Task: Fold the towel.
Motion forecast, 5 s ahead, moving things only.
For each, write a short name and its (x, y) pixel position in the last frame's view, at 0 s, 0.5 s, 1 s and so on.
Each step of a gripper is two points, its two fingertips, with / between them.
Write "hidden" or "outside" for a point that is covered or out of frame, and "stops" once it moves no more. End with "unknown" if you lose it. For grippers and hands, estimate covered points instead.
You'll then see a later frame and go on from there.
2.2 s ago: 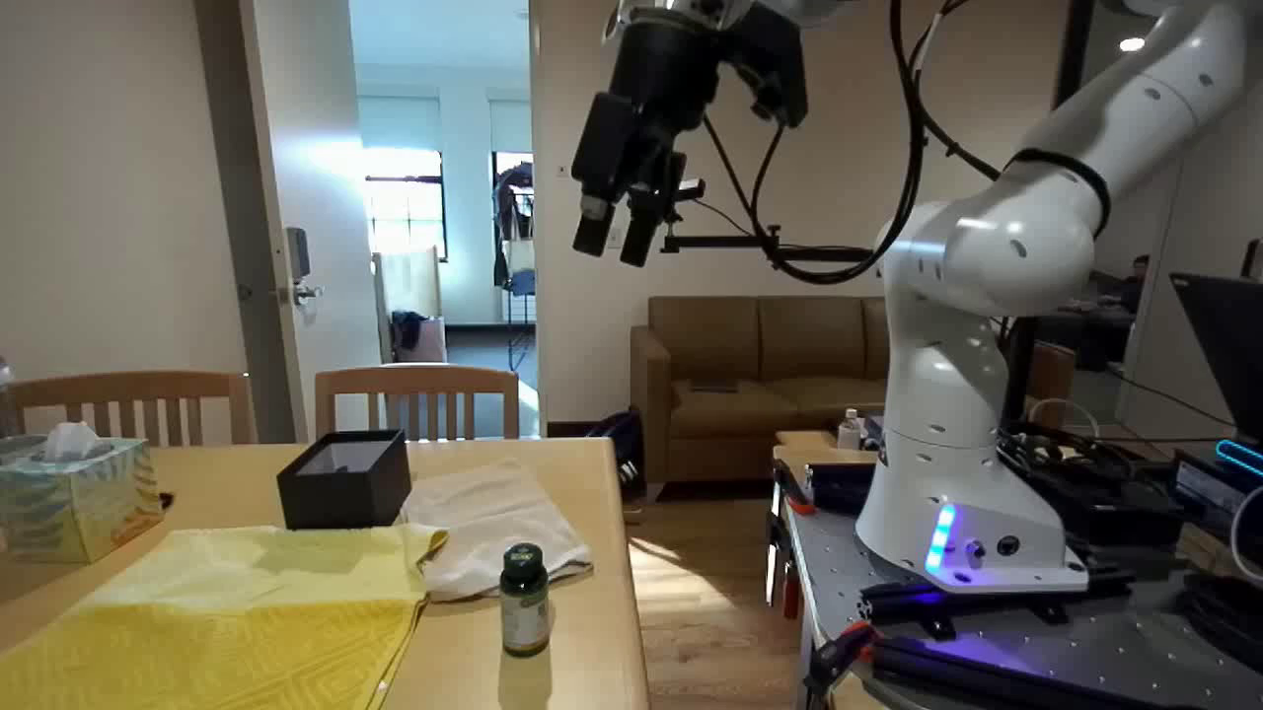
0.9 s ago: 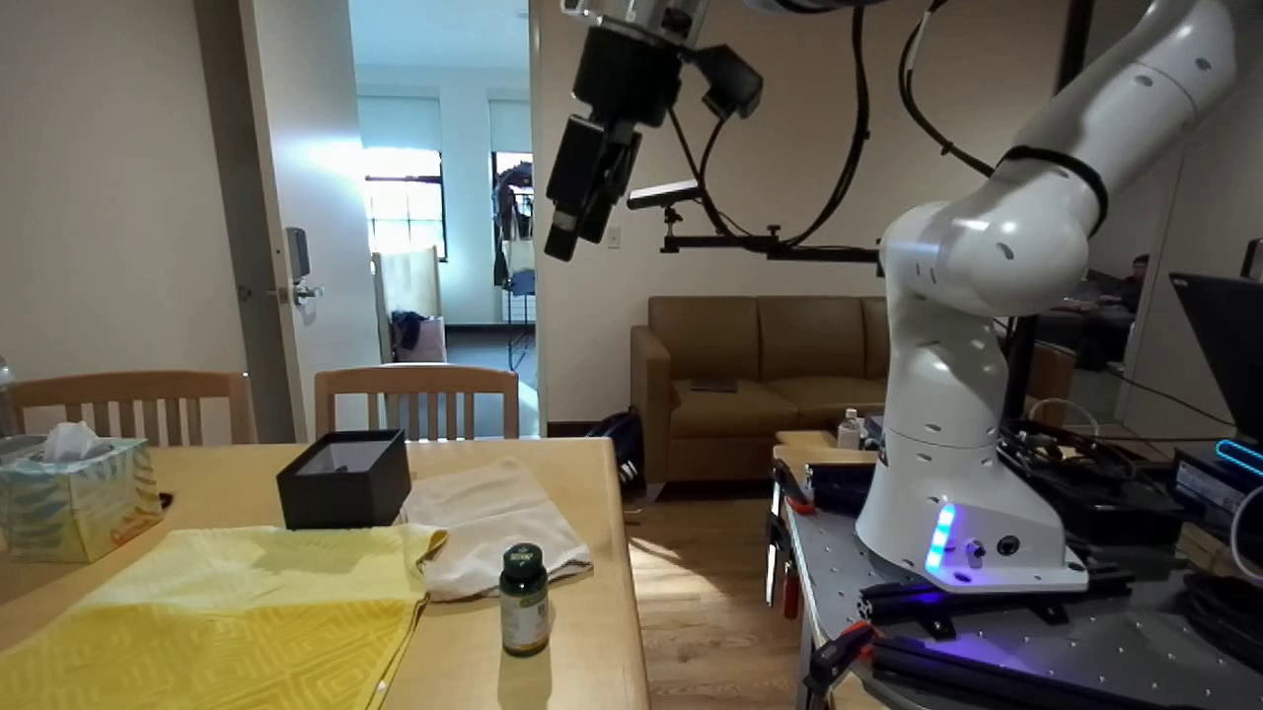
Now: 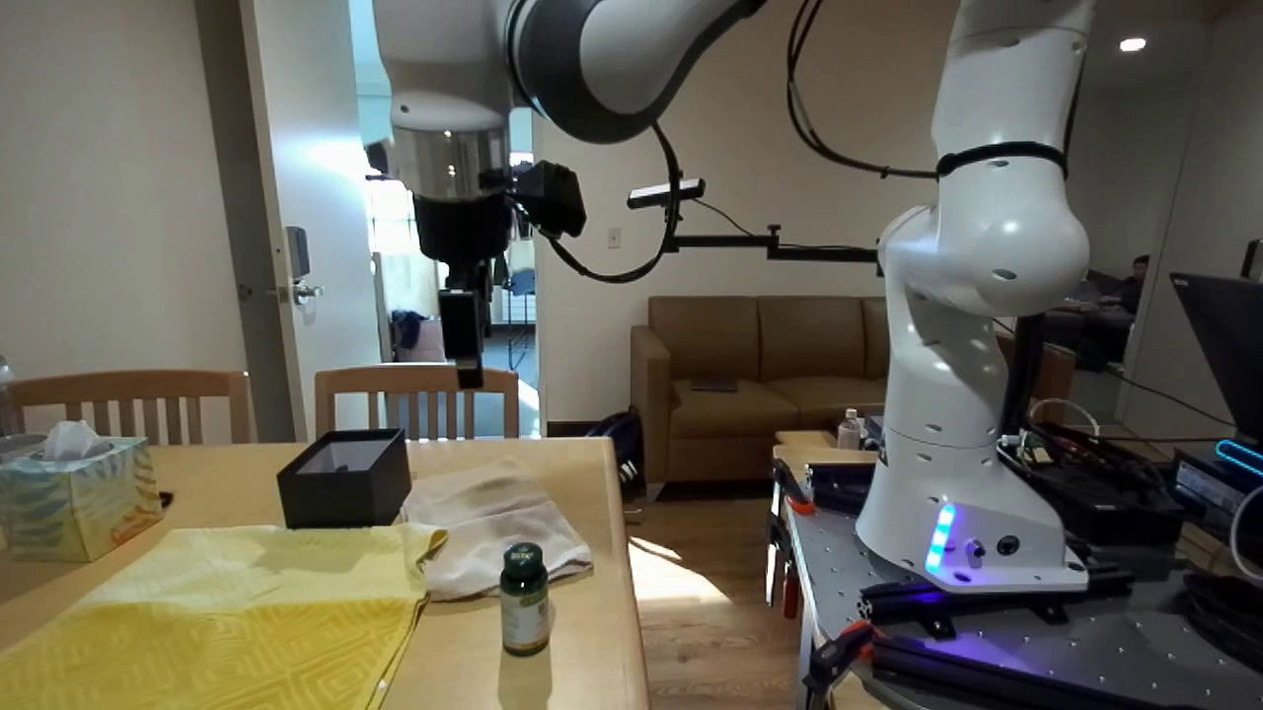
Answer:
gripper: (481, 337)/(471, 384) (494, 339)/(483, 381) (437, 411)/(430, 438) (419, 464)/(446, 487) (427, 477)/(468, 495) (419, 479)/(473, 486) (376, 477)/(446, 476) (373, 510)/(447, 513) (386, 515)/(458, 515) (390, 531)/(458, 521) (399, 604)/(467, 587)

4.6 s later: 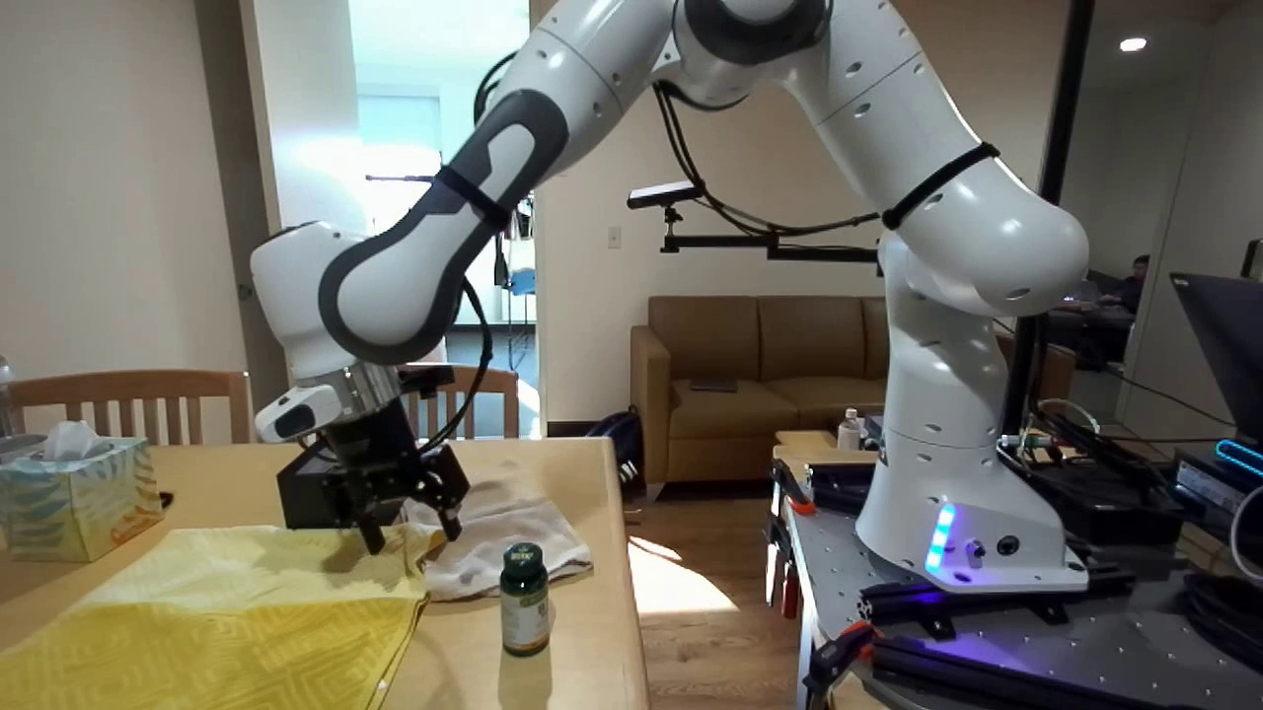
gripper: (383, 546)/(453, 535) (406, 615)/(473, 598) (415, 637)/(461, 624) (439, 631)/(456, 625) (415, 640)/(461, 625) (357, 633)/(431, 623) (365, 634)/(438, 630) (356, 611)/(427, 616) (362, 604)/(432, 611) stops

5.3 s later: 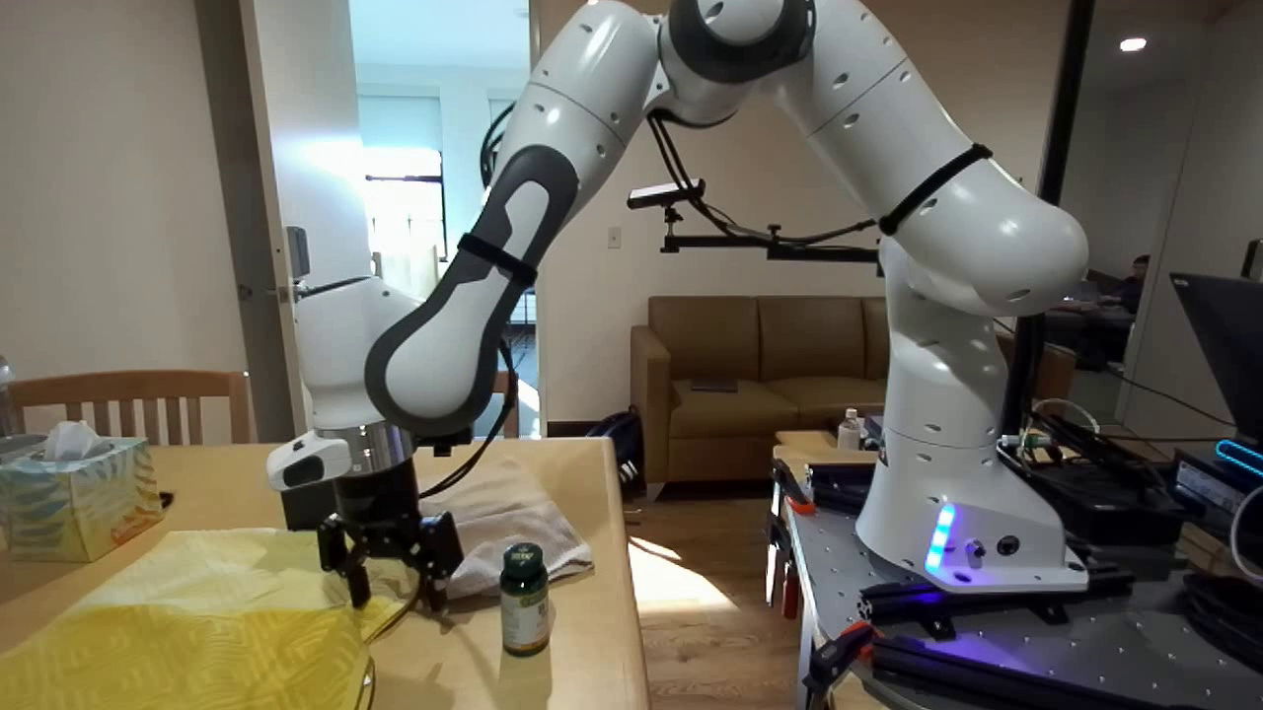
gripper: (366, 601)/(436, 606) (352, 589)/(424, 596) (362, 597)/(432, 603) (366, 606)/(436, 611) (380, 617)/(422, 619) (367, 612)/(434, 617) (364, 624)/(429, 629) (368, 628)/(400, 631) (373, 629)/(411, 631) (385, 629)/(399, 630) (401, 626)/(403, 626)

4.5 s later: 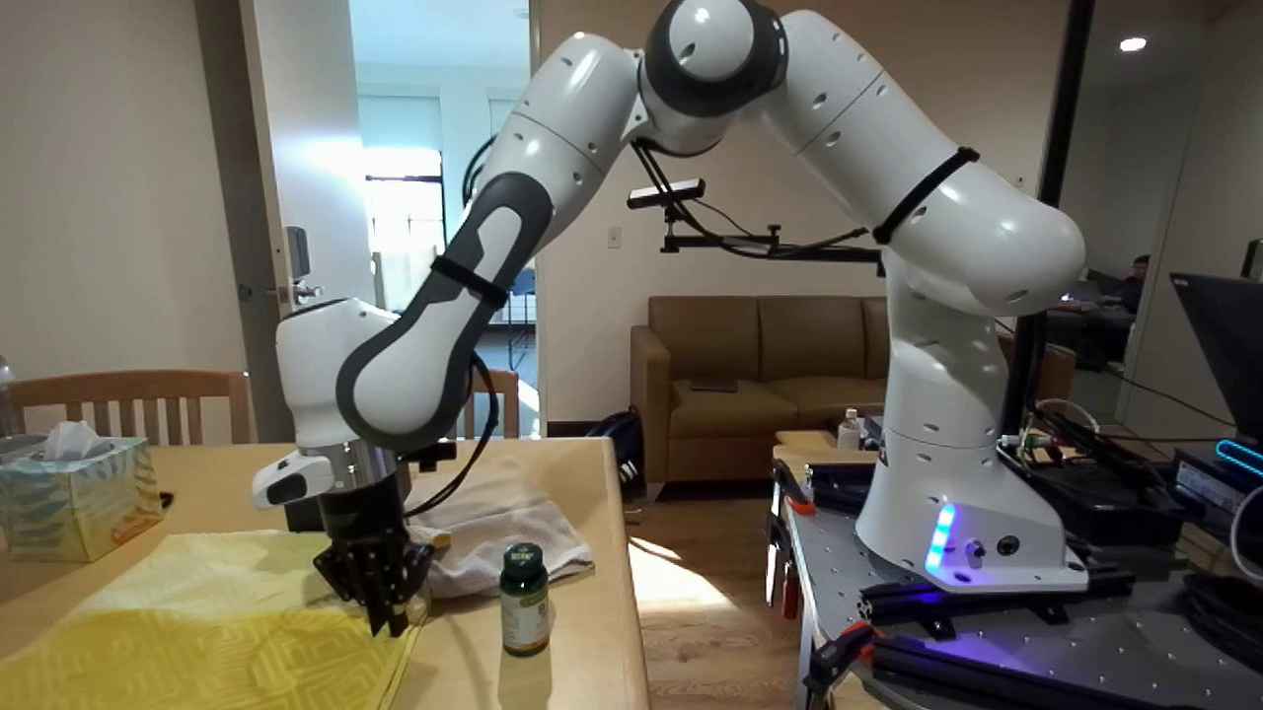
yellow towel: (229, 631) (241, 634) (253, 636) (266, 639) (287, 639) (339, 635) (383, 623) (381, 627) (343, 634) (327, 637) (302, 638)
gripper: (384, 629)/(400, 630) (398, 627)/(400, 627) (441, 614)/(443, 614) (405, 618)/(407, 618) (421, 589)/(422, 589) (461, 546)/(462, 545) (475, 502)/(476, 501) (482, 512)/(482, 511) (377, 571)/(378, 570) (288, 600)/(289, 600) (236, 609)/(237, 609)

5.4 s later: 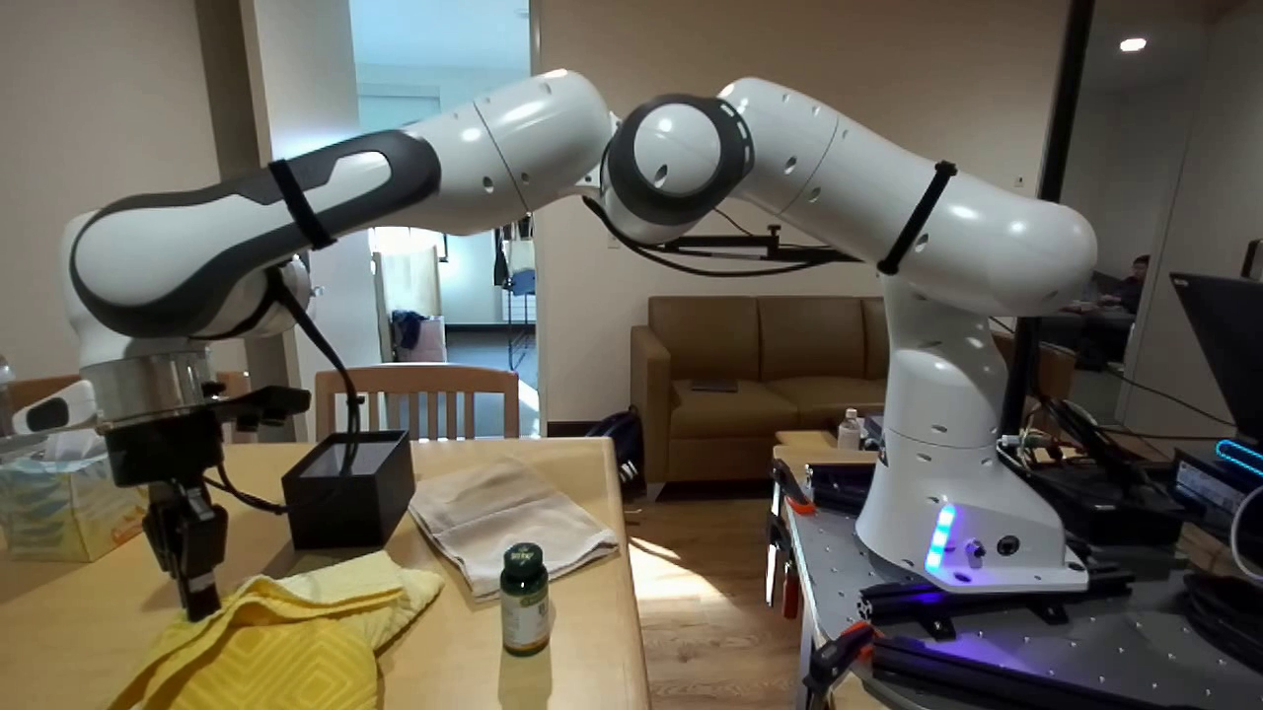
yellow towel: (276, 643) (255, 647) (237, 650) (233, 653) (233, 653) (244, 650) (254, 647) (264, 645) (283, 642) (303, 636) (347, 619)
gripper: (207, 613)/(208, 614) (169, 621)/(170, 622) (138, 634)/(139, 635) (117, 649)/(124, 657) (89, 639)/(101, 665) (207, 615)/(204, 661) (232, 617)/(223, 654) (244, 620)/(240, 634) (261, 608)/(259, 616) (277, 593)/(275, 599) (333, 547)/(332, 546)

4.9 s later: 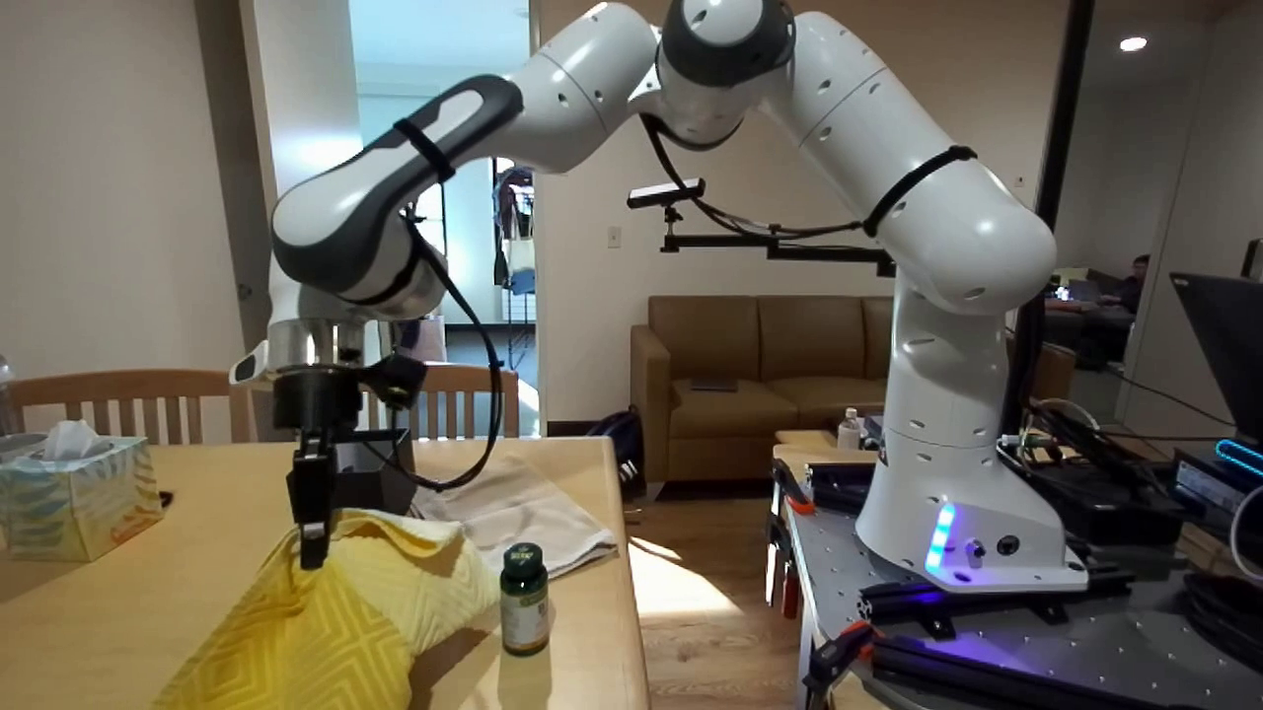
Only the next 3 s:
yellow towel: (335, 621) (380, 612) (386, 618) (388, 635) stops
gripper: (318, 565)/(316, 566) (376, 536)/(375, 532) (384, 564)/(383, 558) (368, 565)/(366, 556) (329, 561)/(321, 550) (277, 569)/(266, 573) (246, 592)/(227, 592)

